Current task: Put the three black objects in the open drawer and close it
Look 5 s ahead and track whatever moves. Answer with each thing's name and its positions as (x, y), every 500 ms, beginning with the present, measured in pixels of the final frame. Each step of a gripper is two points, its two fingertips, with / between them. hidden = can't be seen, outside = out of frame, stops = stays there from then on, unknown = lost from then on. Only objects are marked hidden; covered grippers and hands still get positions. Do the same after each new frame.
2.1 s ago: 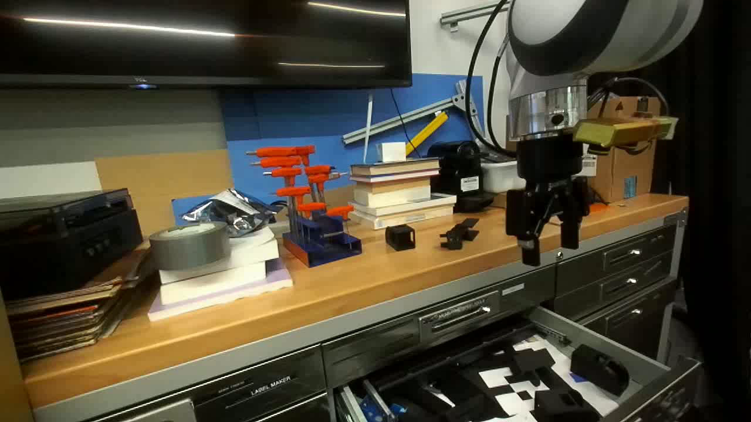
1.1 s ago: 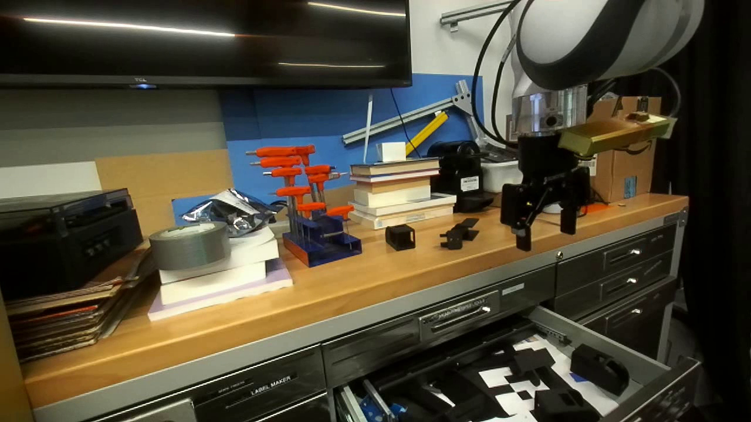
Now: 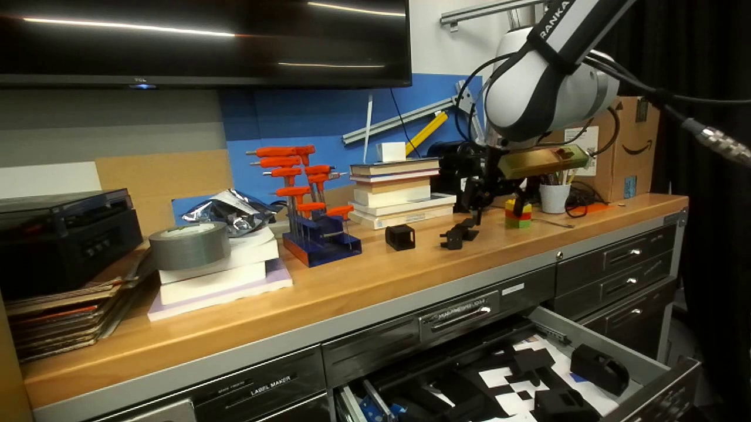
small black plastic bracket: (452, 239) (452, 239) (452, 239) (452, 239) (452, 239) (453, 238) (475, 240) (500, 243) (540, 272) (576, 300) (557, 332)
gripper: (515, 216)/(478, 224) (483, 221)/(445, 223) (476, 234)/(438, 236) (477, 244)/(439, 247) (476, 244)/(439, 247) (471, 244)/(440, 247) (465, 244)/(453, 245) (509, 249)/(496, 253) (556, 265)/(540, 270) (586, 305)/(567, 309) (578, 344)/(559, 345)

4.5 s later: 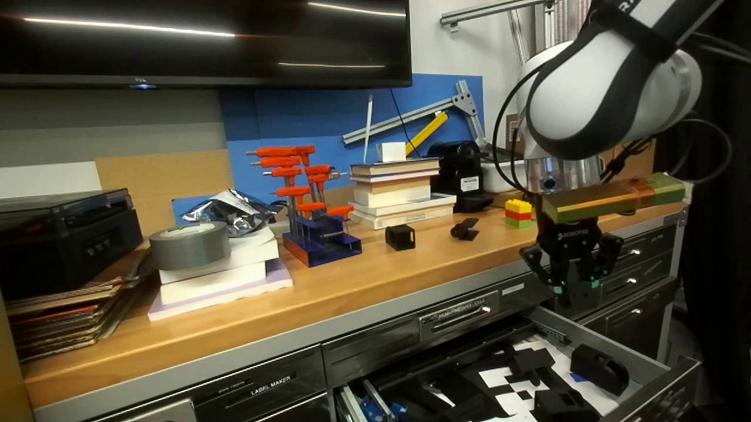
small black plastic bracket: (577, 298) (559, 330) (540, 361) (524, 374) (515, 381) (516, 398) stops
gripper: (585, 302)/(566, 305) (579, 341)/(560, 343) (551, 371)/(532, 372) (529, 381)/(512, 382) (521, 386)/(504, 387) (522, 388)/(493, 389) (536, 367)/(488, 370) (549, 291)/(503, 298) (539, 222)/(493, 230) (531, 207)/(489, 214) (521, 214)/(482, 219)

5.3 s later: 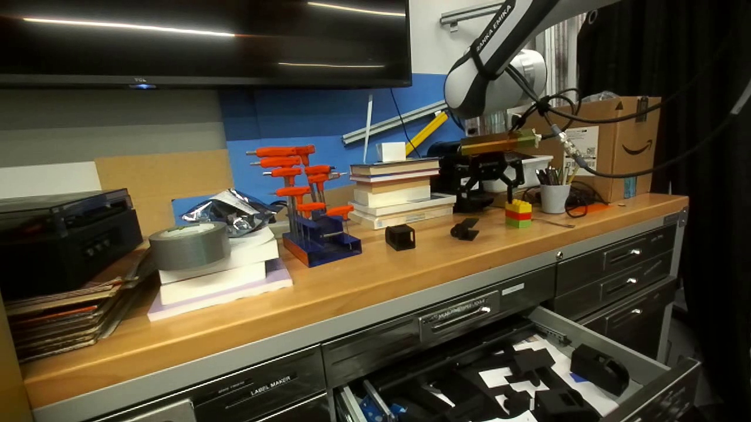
angled black plastic mount: (465, 230) (465, 230) (465, 230) (464, 231) (464, 231) (466, 231) (471, 229) (487, 211) (514, 216) (531, 249) (531, 317)
gripper: (510, 203)/(472, 207) (499, 213)/(462, 214) (499, 227)/(461, 227) (497, 230)/(459, 230) (493, 232)/(458, 231) (481, 239)/(466, 238) (483, 237)/(468, 237) (502, 216)/(486, 218) (531, 220)/(512, 223) (549, 257)/(527, 258) (552, 323)/(528, 320)

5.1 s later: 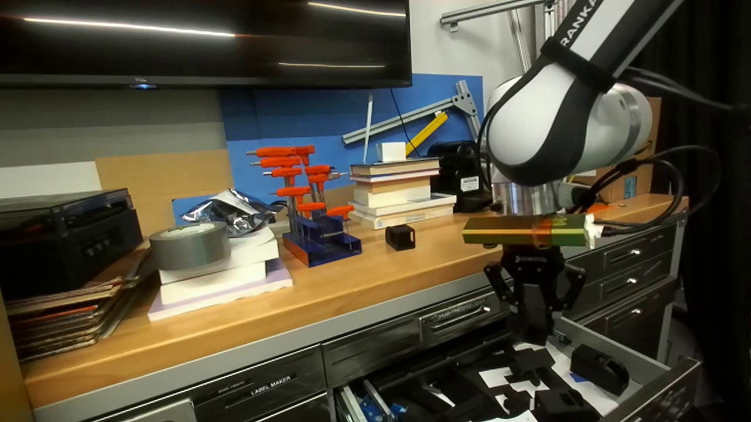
angled black plastic mount: (530, 326) (520, 346) (508, 362) (486, 359) (476, 370) (469, 383) stops
gripper: (550, 330)/(526, 327) (534, 373)/(513, 364) (519, 369)/(502, 358) (493, 364)/(479, 352) (483, 379)/(471, 366) (485, 395)/(463, 369) (522, 380)/(480, 354) (531, 274)/(481, 269) (517, 218)/(467, 220) (478, 220)/(435, 222) (432, 218)/(396, 220)

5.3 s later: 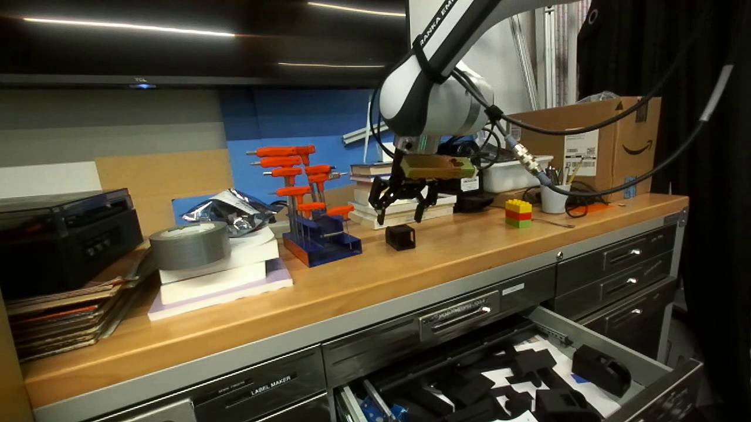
black cube-shaped holder: (400, 238) (401, 238) (402, 238) (409, 231) (415, 224) (428, 217) (466, 216) (511, 261) (541, 296) (568, 329) (588, 357)
gripper: (417, 221)/(382, 224) (414, 238)/(381, 242) (414, 243)/(386, 248) (414, 244)/(397, 248) (425, 242)/(407, 248) (440, 218)/(418, 223) (483, 221)/(455, 227) (531, 271)/(498, 276) (560, 320)/(528, 321) (575, 336)/(547, 335) (590, 367)/(563, 367)

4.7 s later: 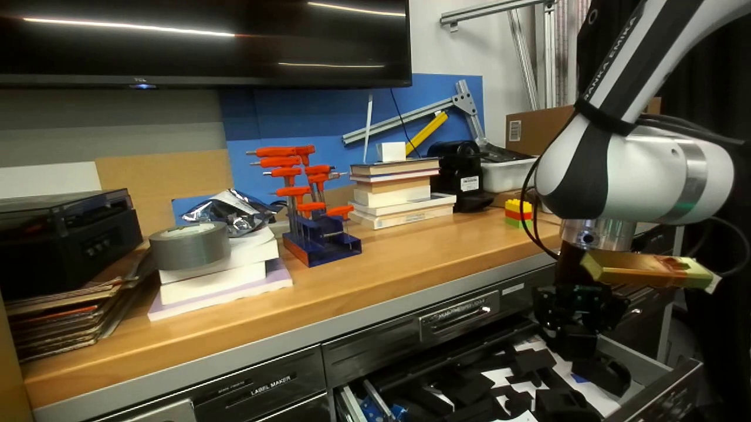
black cube-shaped holder: (576, 342) (599, 370) (618, 381) (631, 389) (622, 388) stops
gripper: (582, 351)/(554, 350) (600, 381)/(573, 382) (625, 389)/(598, 390) (637, 396)/(610, 397) (635, 401)/(597, 399) (647, 400)/(592, 399) (651, 379)/(596, 386) (679, 363)/(611, 370) (682, 394)/(603, 384) (662, 412)/(589, 388) outside/(591, 404)

